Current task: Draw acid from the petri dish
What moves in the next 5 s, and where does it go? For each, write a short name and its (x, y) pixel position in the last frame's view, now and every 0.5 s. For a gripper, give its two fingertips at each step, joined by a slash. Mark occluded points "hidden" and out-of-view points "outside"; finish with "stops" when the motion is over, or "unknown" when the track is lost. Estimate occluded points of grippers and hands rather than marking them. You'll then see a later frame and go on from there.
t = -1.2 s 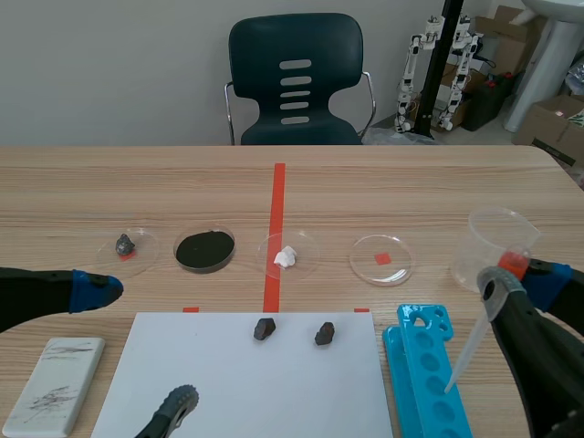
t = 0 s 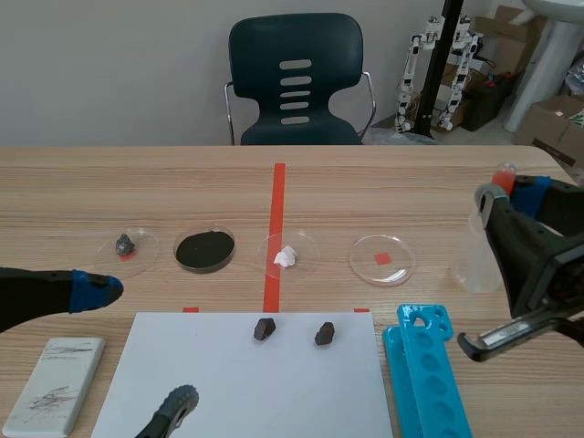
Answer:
clear plastic pipette with red tape: (490, 218) (455, 182) (421, 145) (392, 176) (385, 195) (384, 210) (384, 216) stops
robot's right gripper: (491, 190)/(507, 184) (495, 93)/(509, 90) (420, 118)/(431, 116) (388, 150)/(398, 148) (386, 171)/(395, 168) (386, 182)/(395, 180) (386, 188)/(395, 186) (387, 188)/(393, 186) stops

